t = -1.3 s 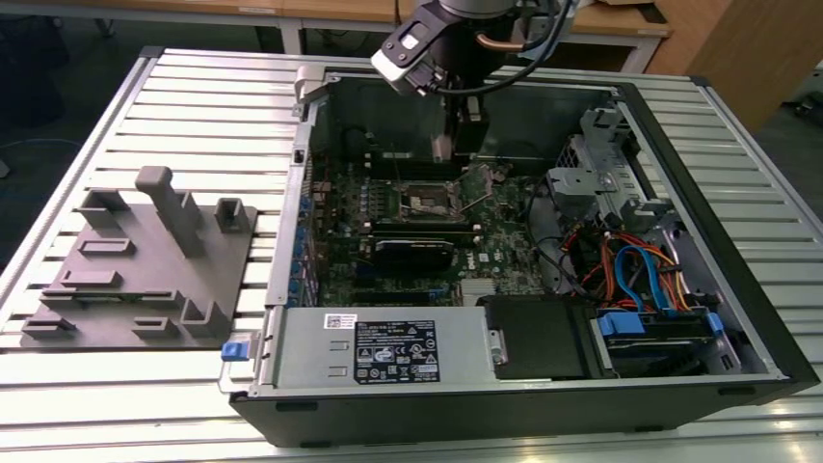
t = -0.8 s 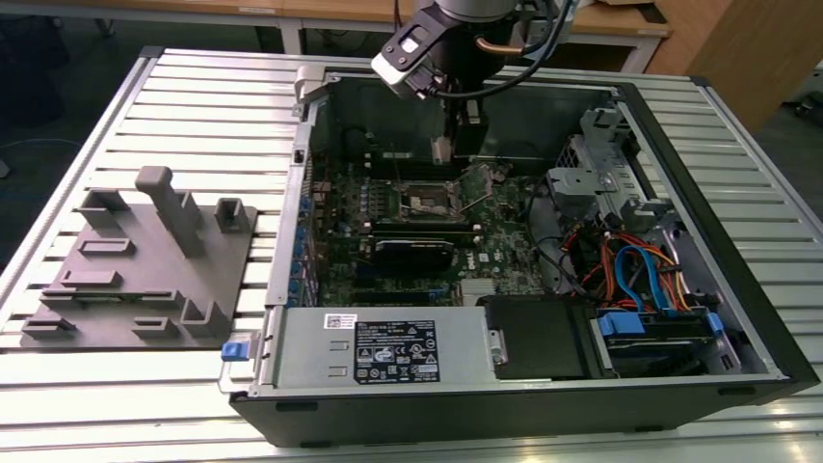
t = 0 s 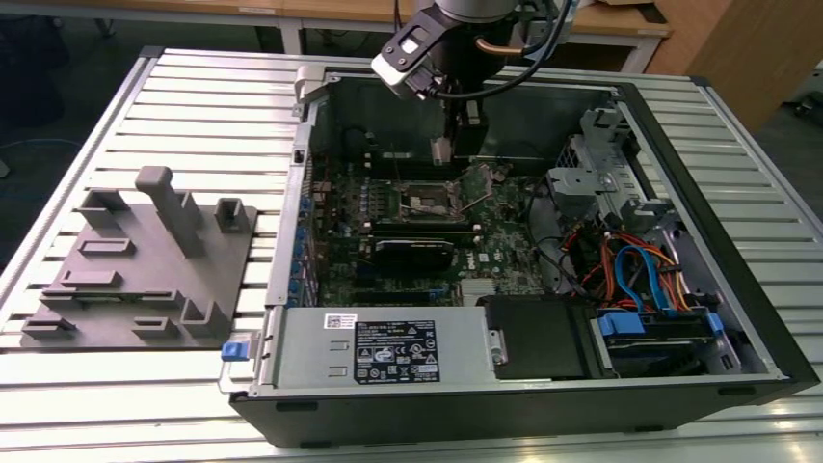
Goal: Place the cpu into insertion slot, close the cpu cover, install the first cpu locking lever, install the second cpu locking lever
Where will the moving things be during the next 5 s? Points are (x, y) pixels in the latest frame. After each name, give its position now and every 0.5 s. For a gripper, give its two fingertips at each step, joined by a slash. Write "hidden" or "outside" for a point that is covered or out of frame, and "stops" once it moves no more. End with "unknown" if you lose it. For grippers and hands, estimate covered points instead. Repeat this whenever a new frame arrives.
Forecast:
square silver CPU: (442, 152) (441, 154) (440, 156) (438, 159) (437, 161) (434, 166) (431, 170) (429, 172) stops
gripper: (454, 177)/(450, 152) (454, 177)/(450, 152) (453, 180)/(449, 154) (451, 182)/(447, 157) (449, 186)/(445, 161) (445, 190)/(442, 166) (443, 194)/(439, 170) (440, 197)/(437, 173) stops

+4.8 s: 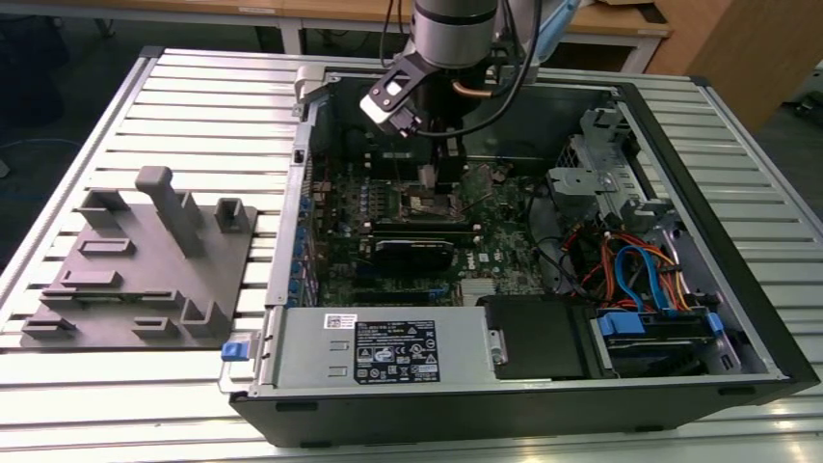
square silver CPU: (428, 176) (428, 178) (428, 179) (427, 181) (427, 183) (426, 184) (424, 186) (423, 188) (422, 190) stops
gripper: (440, 199)/(436, 176) (440, 200)/(436, 176) (440, 200)/(436, 176) (439, 202)/(436, 178) (439, 206)/(435, 183) (438, 210)/(434, 186) (437, 210)/(433, 187) (435, 210)/(432, 187) (433, 213)/(430, 190) stops

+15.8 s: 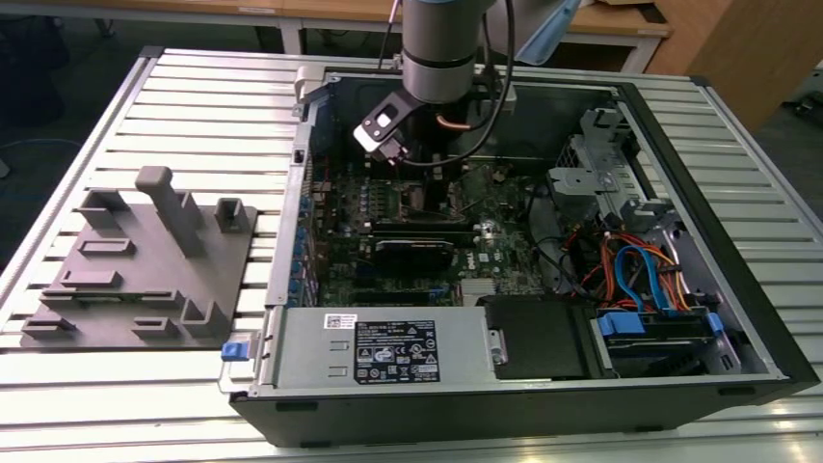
gripper: (429, 216)/(427, 190) (429, 212)/(427, 194) (428, 207)/(427, 200) (428, 204)/(428, 203) stops

